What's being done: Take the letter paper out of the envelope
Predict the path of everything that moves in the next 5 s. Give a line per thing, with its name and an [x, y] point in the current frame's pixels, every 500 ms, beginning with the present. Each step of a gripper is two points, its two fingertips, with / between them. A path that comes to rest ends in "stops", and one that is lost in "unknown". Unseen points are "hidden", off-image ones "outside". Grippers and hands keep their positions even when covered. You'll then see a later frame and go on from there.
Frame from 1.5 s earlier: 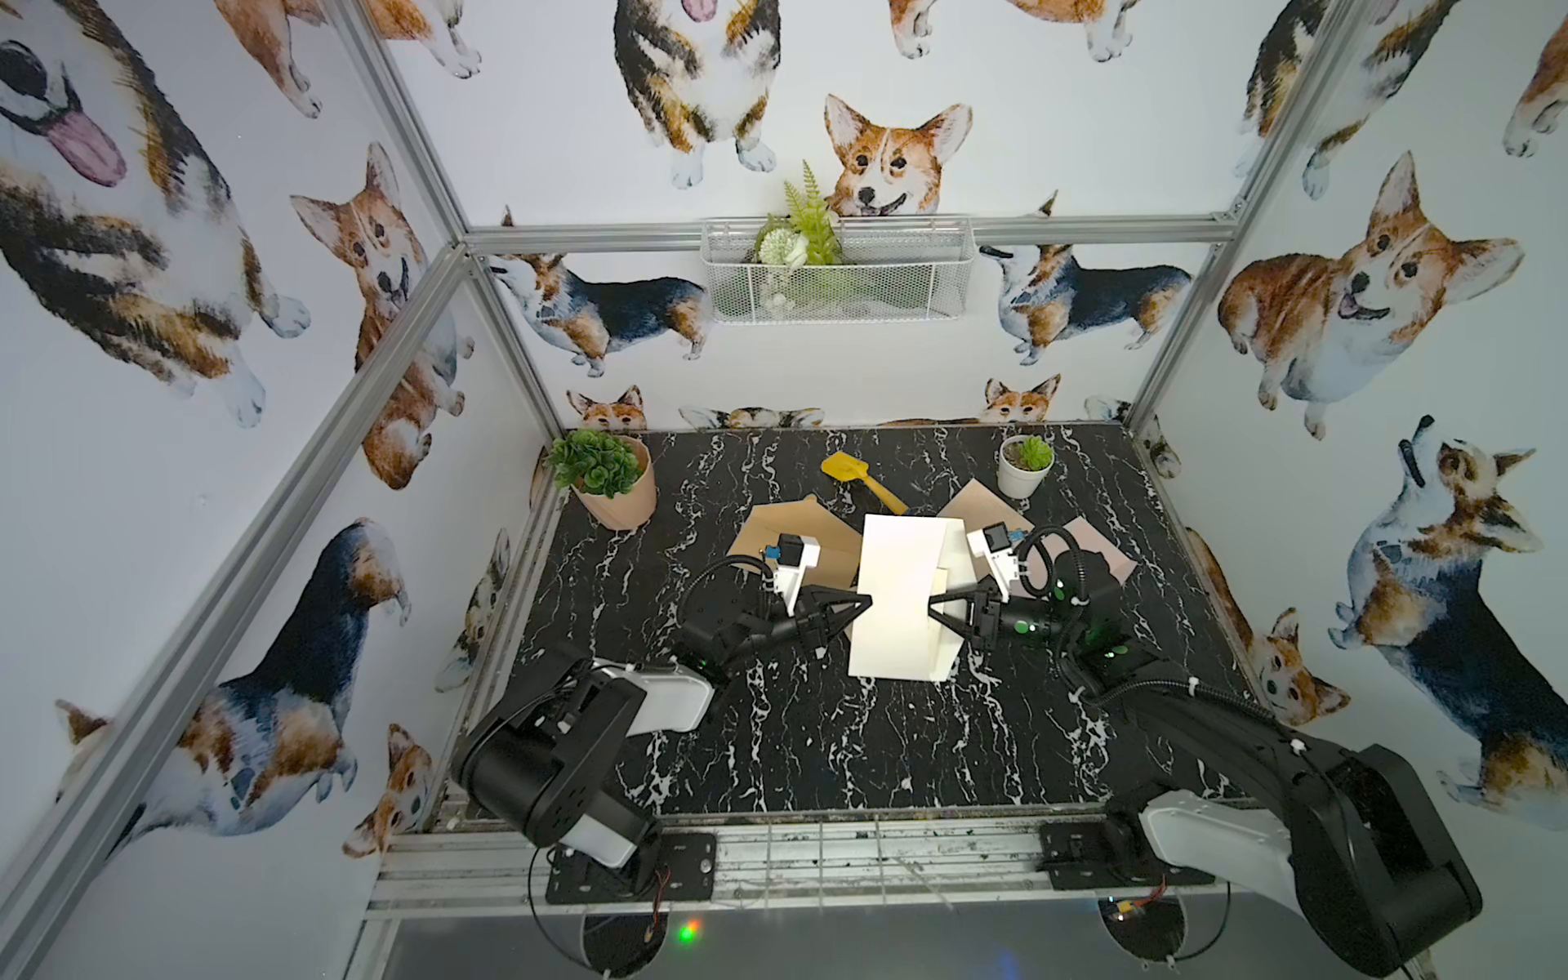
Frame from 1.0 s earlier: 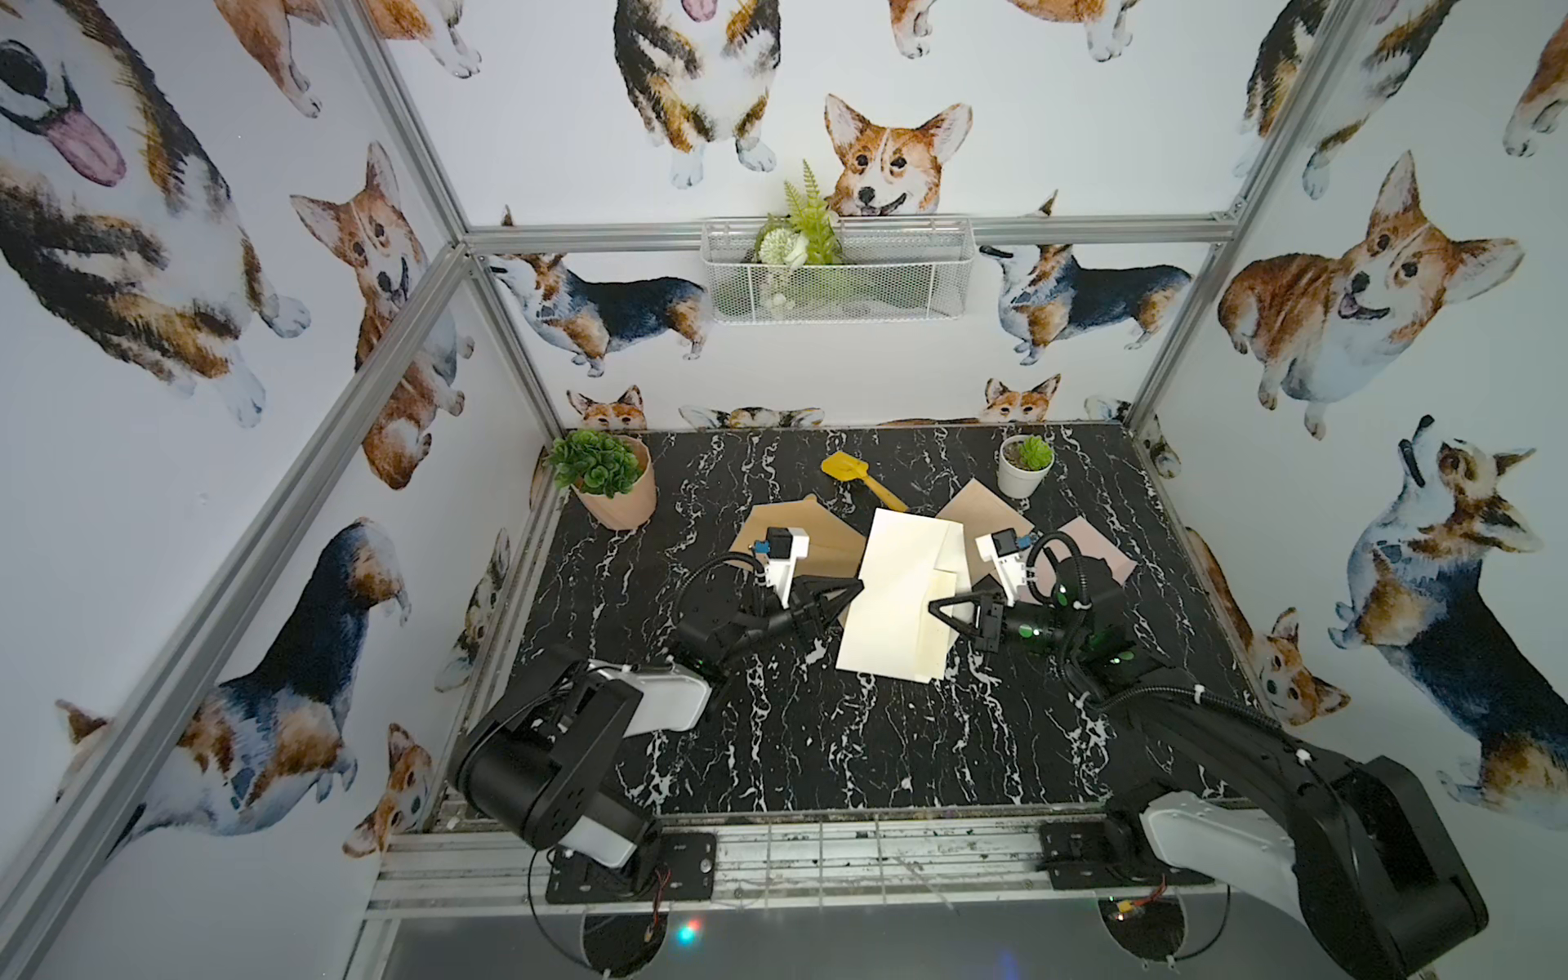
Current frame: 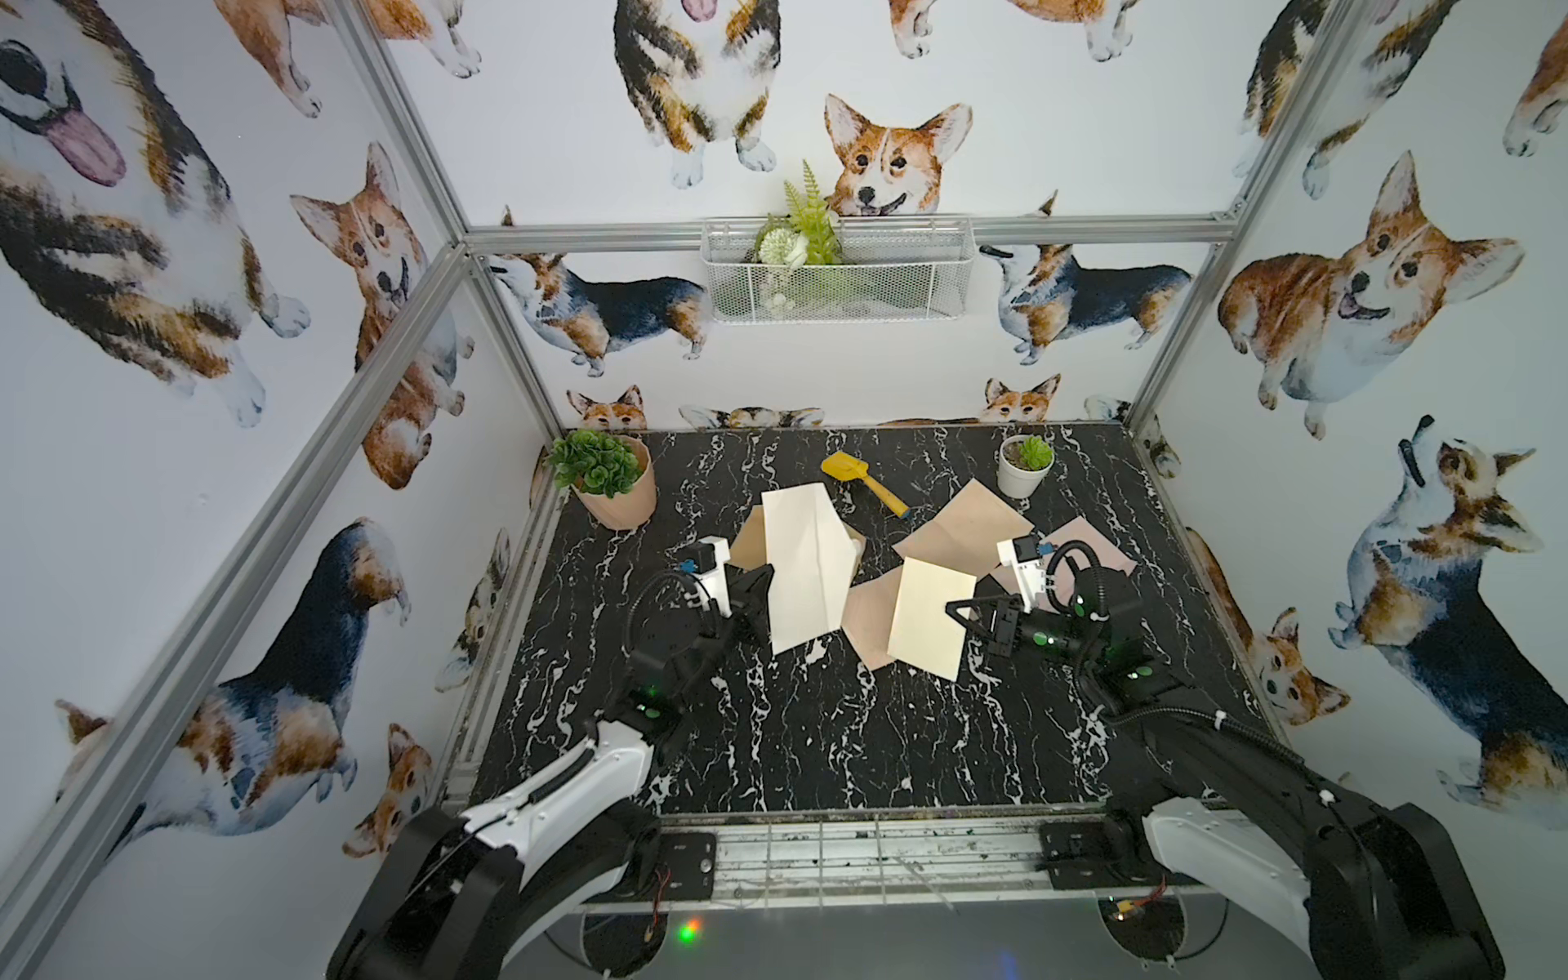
white envelope: [806, 566] [744, 582] [682, 598] [646, 608] stops
cream letter paper: [931, 617] [879, 648] [827, 680] [796, 695] stops
robot's left gripper: [770, 567]/[770, 567] [686, 585]/[686, 585] [615, 624]/[615, 624] [606, 645]/[619, 627] [601, 632]/[622, 606] [704, 567]/[724, 563] [743, 631]/[768, 630] [756, 695]/[786, 695] [740, 696]/[771, 695] [754, 695]/[782, 695] [768, 691]/[794, 690]
robot's right gripper: [947, 608]/[947, 608] [923, 619]/[923, 619] [856, 685]/[856, 685] [803, 665]/[806, 664] [804, 662]/[820, 657] [812, 659]/[840, 645] [828, 694]/[855, 681] [820, 697]/[847, 685] [819, 701]/[844, 690] [810, 702]/[834, 691] [805, 703]/[829, 693]

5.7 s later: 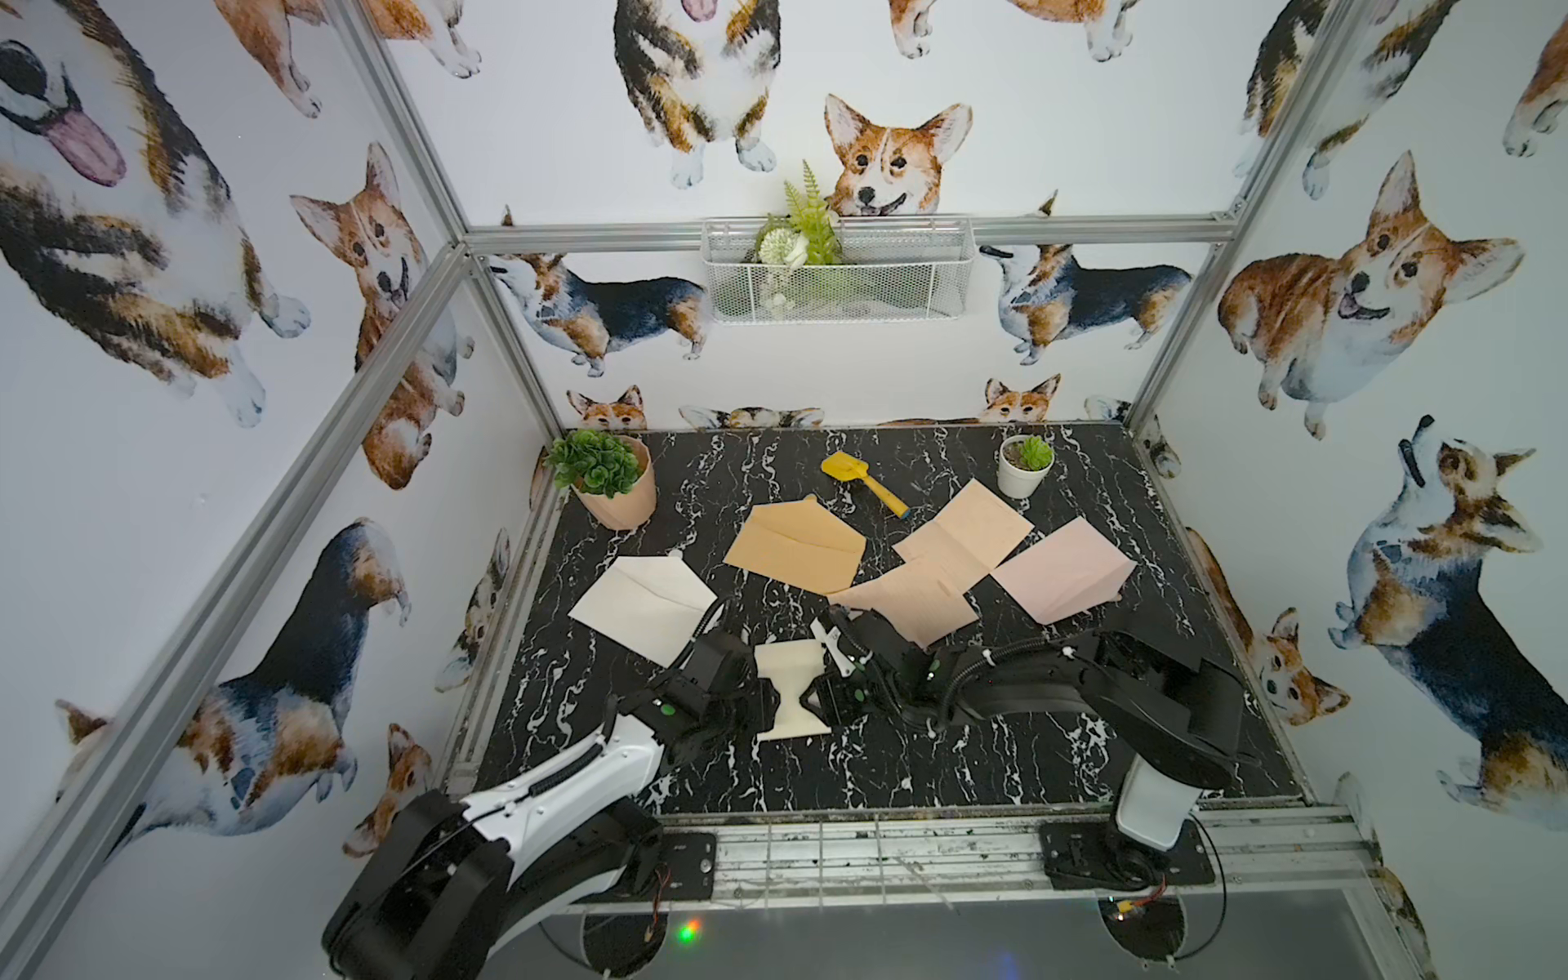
robot's left gripper: [749, 701]/[779, 700] [782, 683]/[810, 683] [789, 674]/[816, 674] [791, 668]/[818, 669] [784, 675]/[814, 675] [739, 716]/[779, 708] stops

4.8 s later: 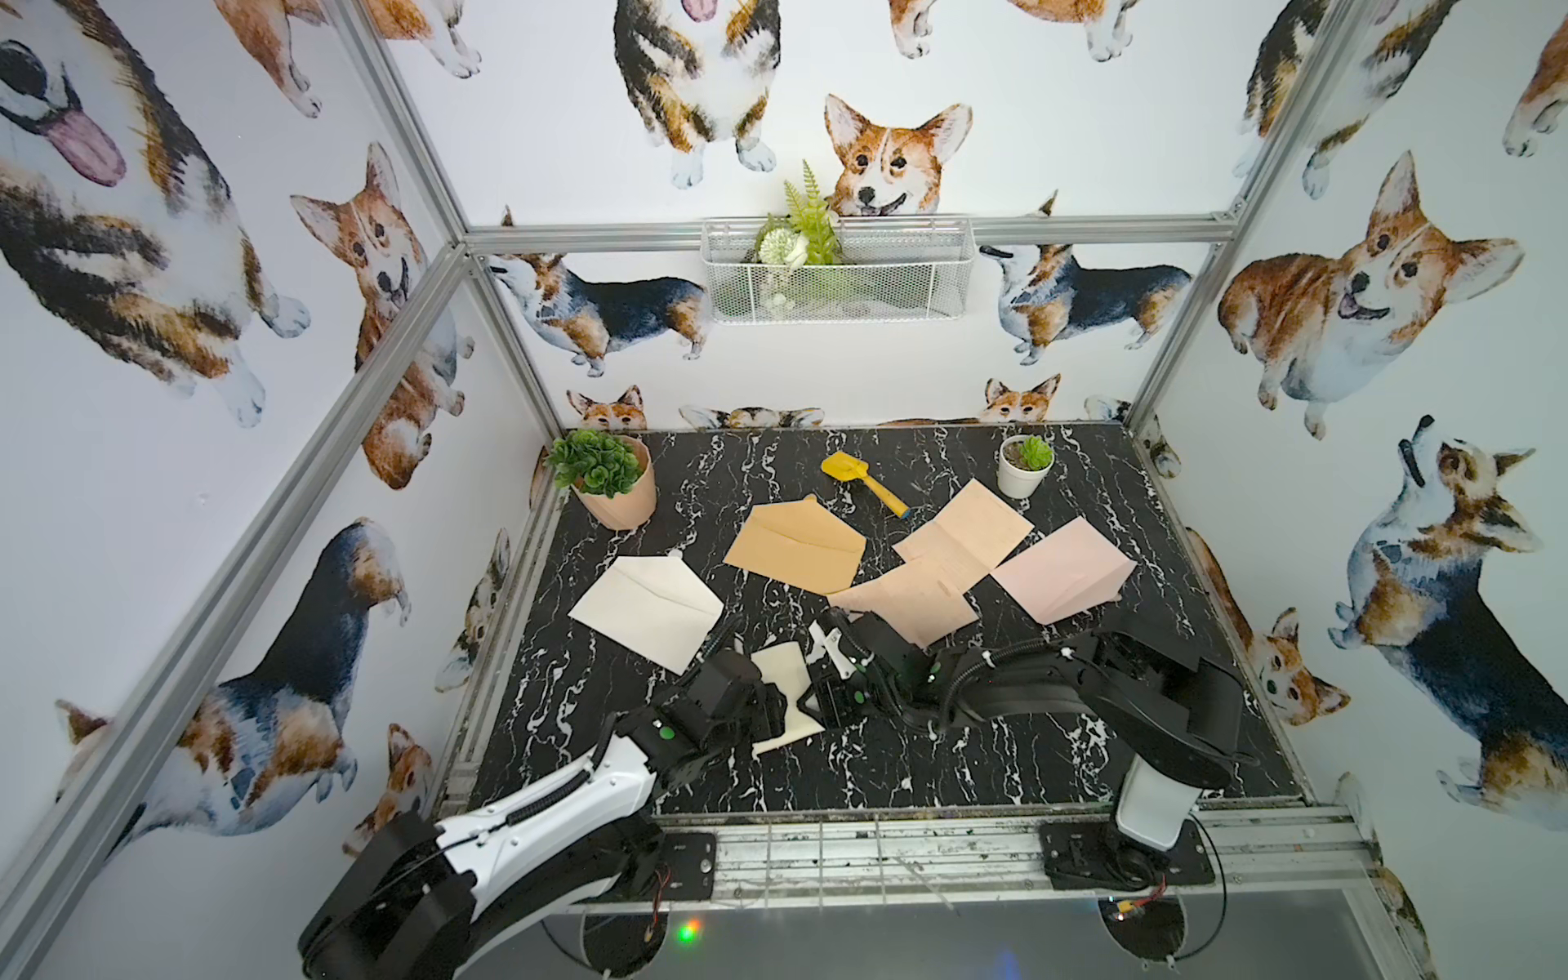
robot's left gripper: [745, 709]/[785, 702] [757, 701]/[795, 694] [768, 688]/[804, 680] [769, 687]/[804, 679] [769, 685]/[802, 678] [769, 680]/[803, 673] [771, 680]/[806, 674] [768, 677]/[802, 670] [756, 683]/[791, 676] [752, 707]/[787, 698] [743, 700]/[776, 685]
robot's right gripper: [799, 707]/[822, 698] [798, 708]/[821, 699] [797, 708]/[819, 699] [795, 709]/[818, 699] [794, 709]/[817, 699] [797, 706]/[818, 699] [798, 705]/[818, 701] [807, 705]/[826, 701] [815, 705]/[829, 702] [822, 738]/[849, 713] [816, 746]/[833, 713]

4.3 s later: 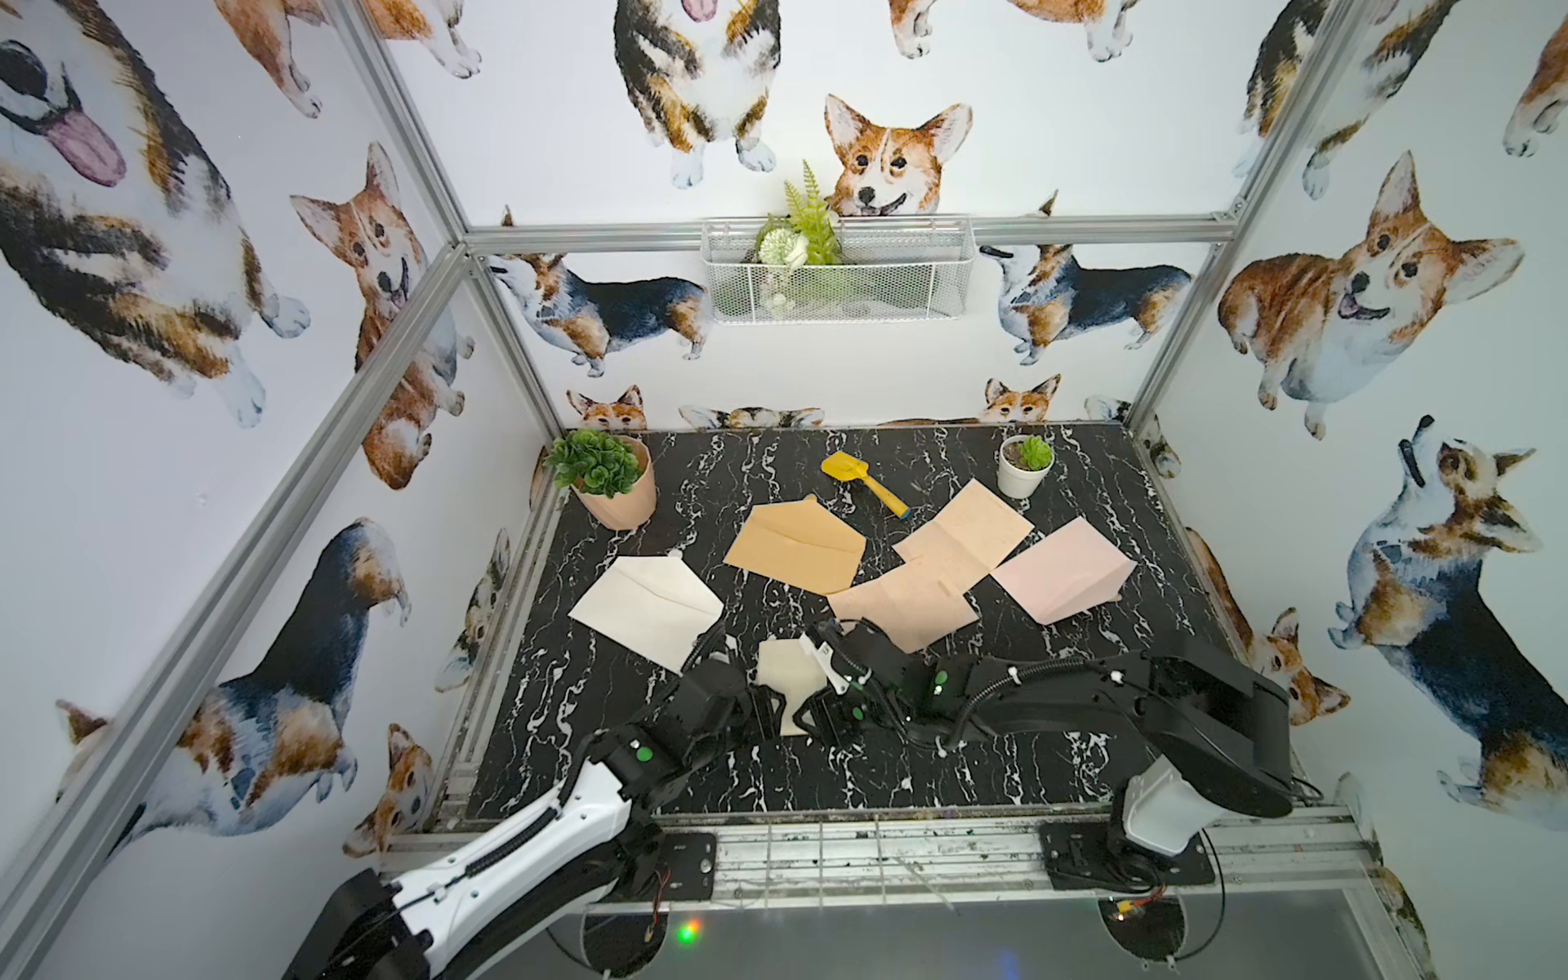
cream letter paper: [791, 688] [791, 688] [791, 688] [791, 688] [799, 679] [803, 664] [818, 653] [826, 649] stops
robot's right gripper: [798, 718]/[823, 702] [826, 747]/[847, 713] [796, 752]/[809, 718] [780, 745]/[788, 719] [793, 722]/[794, 717] [799, 702]/[799, 702] [830, 677]/[831, 676] [845, 662]/[846, 660] [840, 701]/[856, 673] [826, 698]/[837, 673] [833, 674]/[834, 672]

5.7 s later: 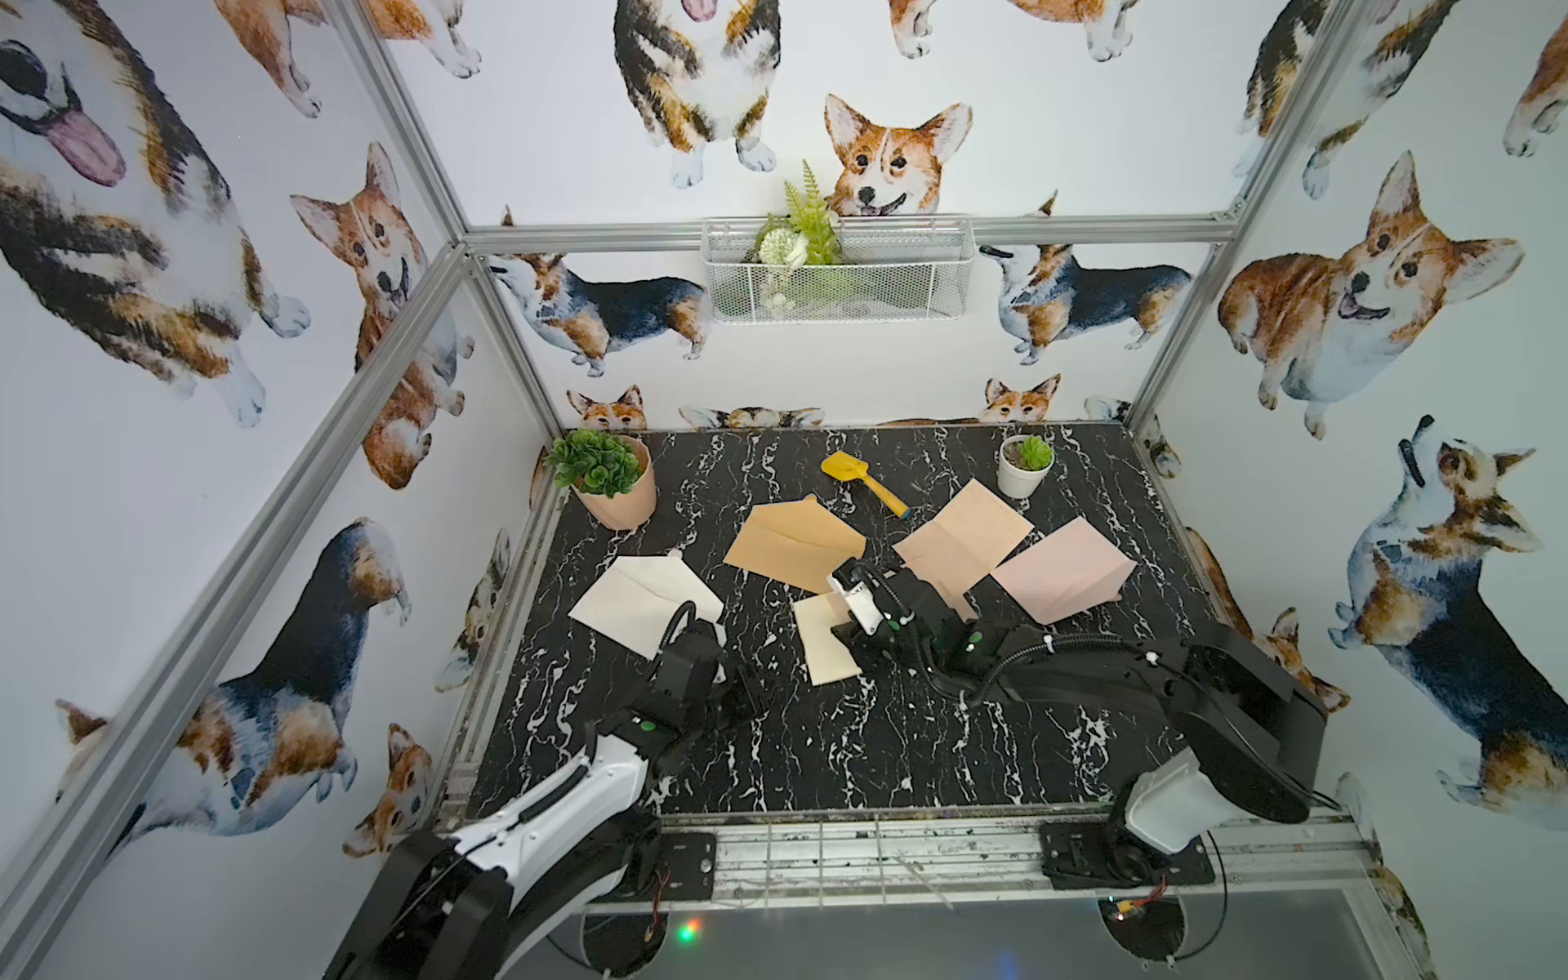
cream letter paper: [831, 637] [831, 637] [817, 667] [808, 679] [808, 679] [808, 669] [801, 673] stops
robot's left gripper: [753, 696]/[778, 682] [769, 687]/[787, 678] [761, 691]/[780, 683] [763, 690]/[781, 681] [771, 690]/[771, 690] [783, 679]/[783, 679] [777, 686]/[777, 686] [770, 689]/[770, 689] [747, 700]/[747, 700] [774, 681]/[775, 681] [780, 690]/[781, 690]
robot's right gripper: [834, 631]/[850, 616] [818, 666]/[831, 654] [797, 702]/[808, 691] [816, 677]/[828, 667] [831, 682]/[842, 674] [824, 678]/[835, 670] stops

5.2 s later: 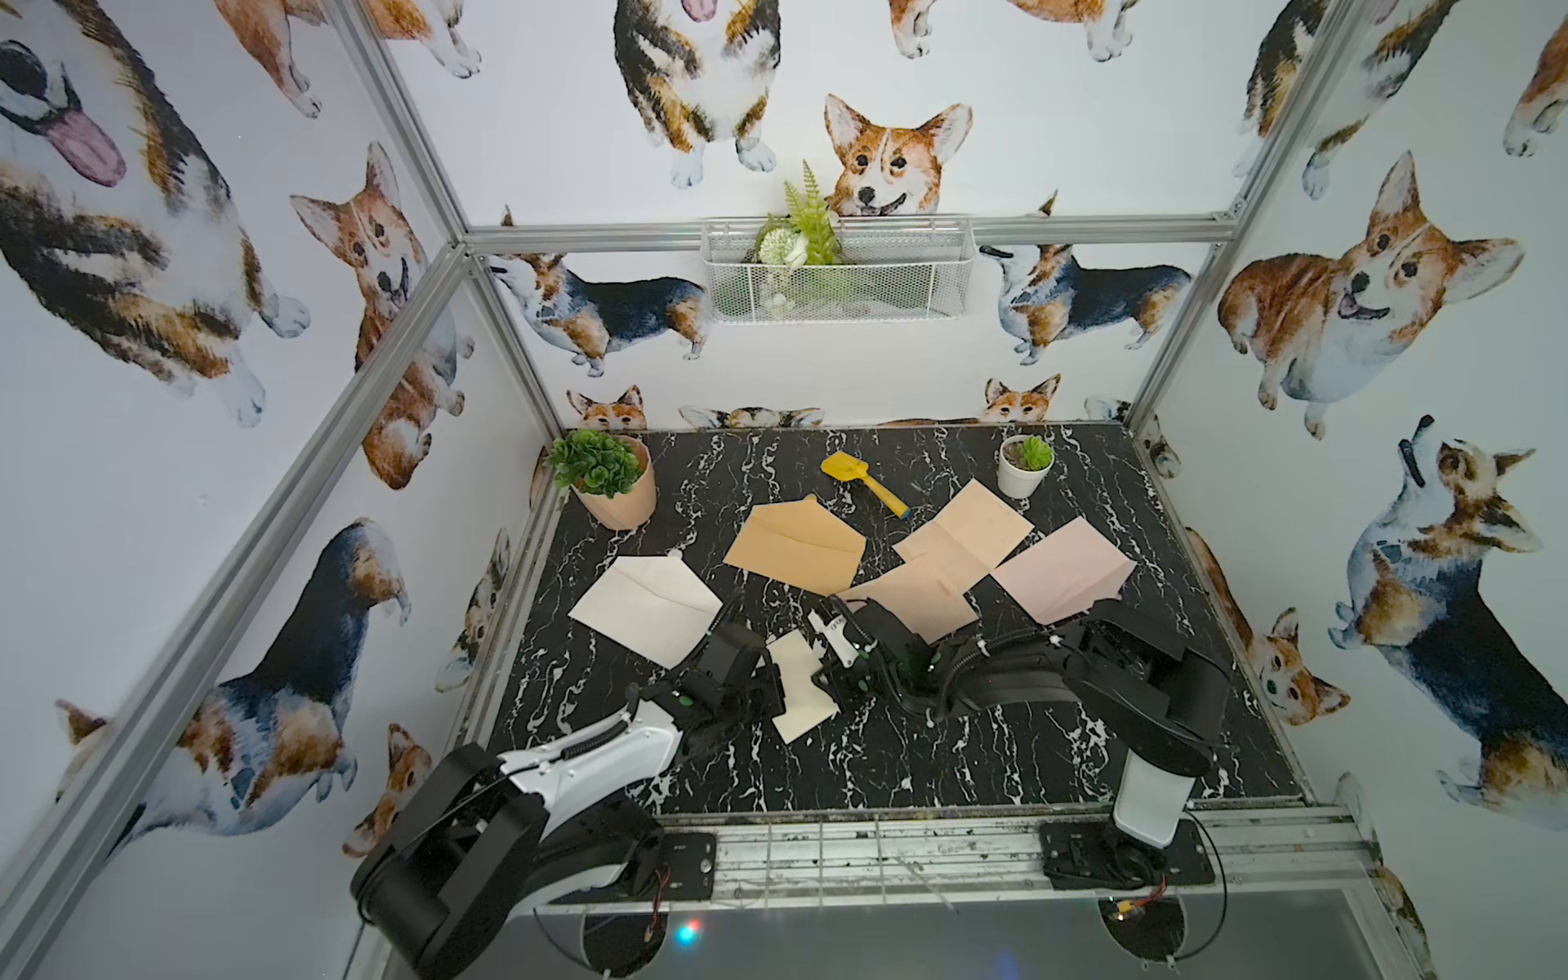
cream letter paper: [796, 686] [795, 685] [798, 682] [796, 684] [796, 689] [797, 691] [799, 691] [804, 692] [818, 693] [822, 689] [826, 674]
robot's left gripper: [780, 690]/[780, 690] [746, 697]/[746, 697] [770, 701]/[771, 701] [773, 694]/[774, 693] [756, 695]/[760, 694] [706, 702]/[727, 689] [728, 694]/[747, 681] [751, 677]/[764, 668] [785, 668]/[795, 662] stops
robot's right gripper: [814, 683]/[824, 675] [813, 682]/[823, 675] [814, 682]/[823, 675] [813, 682]/[823, 675] [807, 701]/[826, 685] [785, 704]/[805, 682] [806, 637]/[825, 620] [843, 719]/[862, 693] [840, 758]/[852, 723] [811, 741]/[820, 714] [815, 705]/[816, 705]

